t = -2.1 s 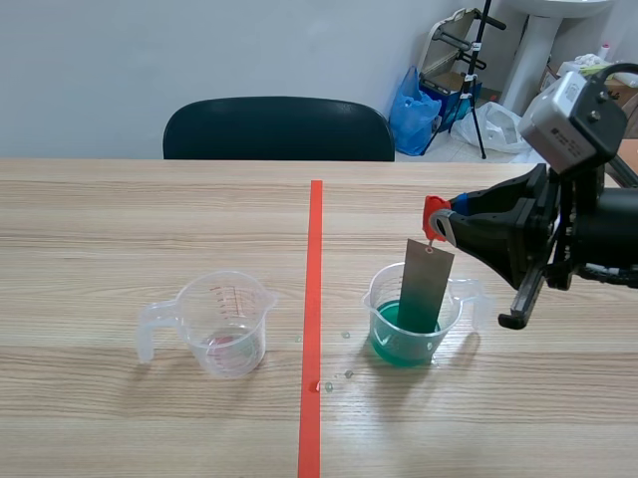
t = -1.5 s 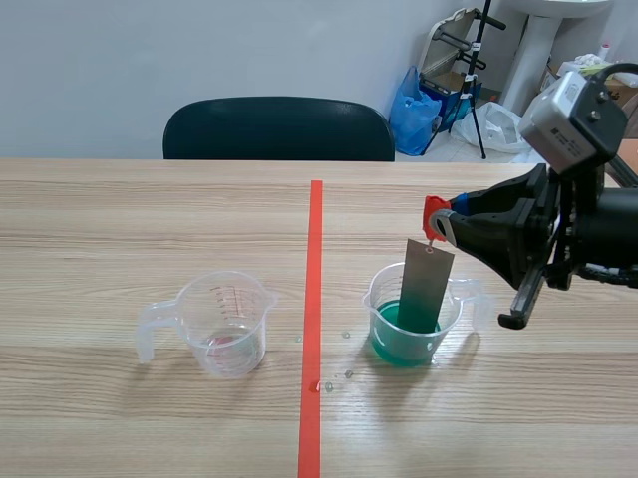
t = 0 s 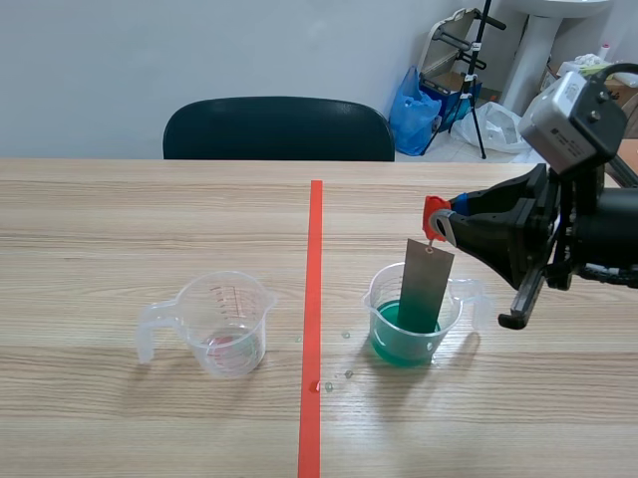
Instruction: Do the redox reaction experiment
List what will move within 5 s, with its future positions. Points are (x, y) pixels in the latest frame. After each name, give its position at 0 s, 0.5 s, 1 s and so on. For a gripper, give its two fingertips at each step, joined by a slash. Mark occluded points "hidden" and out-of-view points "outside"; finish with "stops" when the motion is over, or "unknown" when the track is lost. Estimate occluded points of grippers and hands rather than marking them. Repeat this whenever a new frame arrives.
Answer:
metal strip with red taped handle: (425, 276) (430, 259) (436, 242) (441, 223) (446, 200) (445, 202) (449, 195) (451, 189) stops
robot's right gripper: (444, 216)/(445, 214) (442, 219)/(443, 217) (463, 166)/(464, 164) (477, 128)/(478, 126) (482, 104)/(484, 102) (482, 108)/(483, 107) (495, 88)/(497, 87) stops

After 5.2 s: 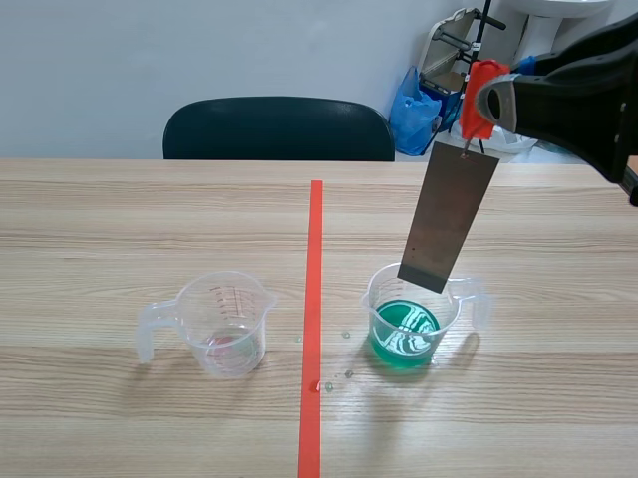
robot's left gripper: outside outside outside outside outside outside outside (256, 293)/(256, 293) (370, 236)/(370, 236) (382, 243)/(382, 243) (382, 243)/(382, 243)

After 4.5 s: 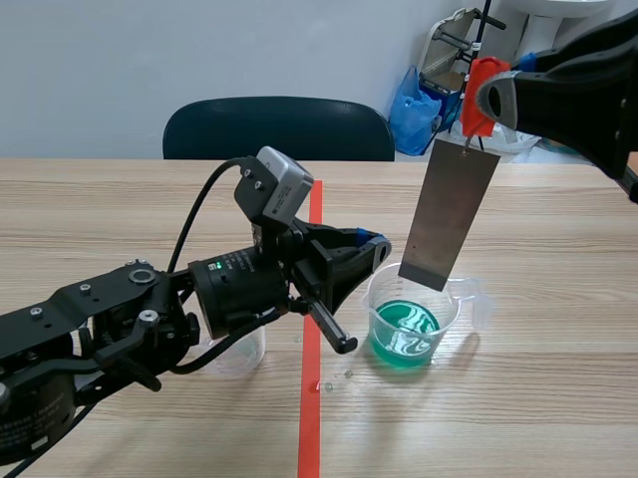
robot's left gripper: (382, 243)/(382, 243) (382, 243)/(382, 243) (368, 246)/(368, 246) (182, 253)/(182, 253) outside outside outside outside outside outside outside

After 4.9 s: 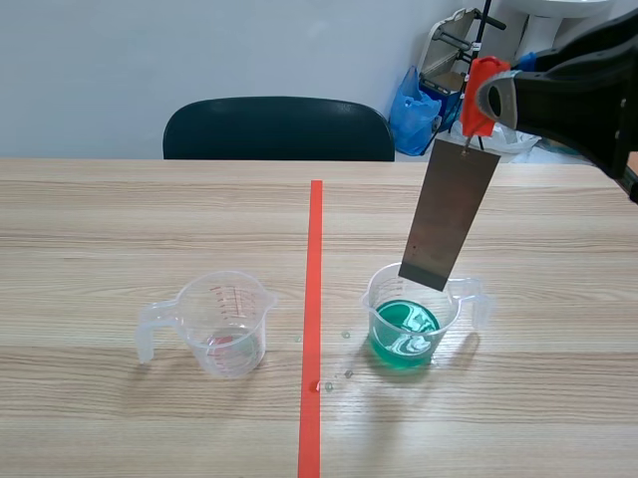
metal strip with red taped handle: (454, 187) (454, 187) (454, 187) (454, 187) (447, 185) (402, 174) (308, 166) (216, 179) (150, 193) (177, 195) (196, 212)
robot's right gripper: (496, 89)/(497, 87) (496, 89)/(497, 87) (496, 89)/(497, 87) (496, 89)/(497, 87) (496, 89)/(497, 87) (442, 75)/(443, 73) (327, 51)/(329, 49) (170, 42)/(172, 40) (146, 79)/(149, 77) (155, 91)/(157, 89) (173, 120)/(175, 118)

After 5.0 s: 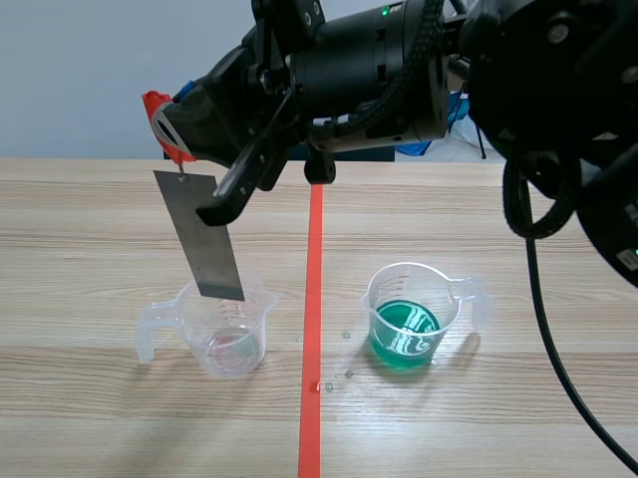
metal strip with red taped handle: (196, 212) (198, 212) (197, 215) (197, 215) (197, 215) (197, 215) (197, 215) (197, 215) (197, 215) (197, 215) (199, 231)

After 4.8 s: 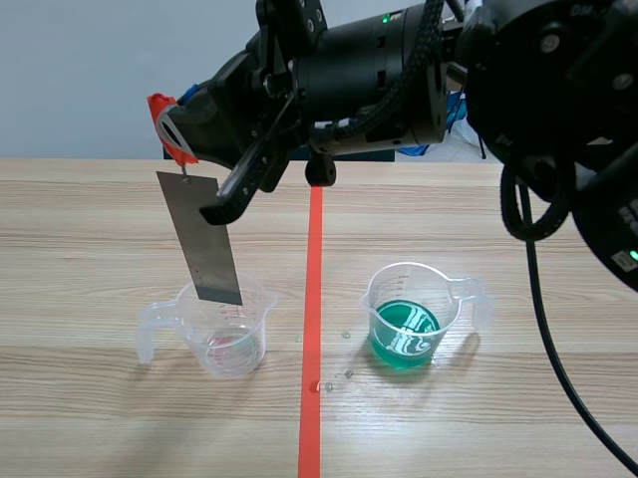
metal strip with red taped handle: (197, 215) (202, 254) (218, 286) (223, 282) (201, 315) (200, 319) (198, 324) stops
robot's right gripper: (177, 122)/(179, 120) (184, 167)/(186, 165) (202, 216)/(203, 214) (205, 215)/(207, 213) (174, 286)/(204, 214) (161, 309)/(199, 207) stops

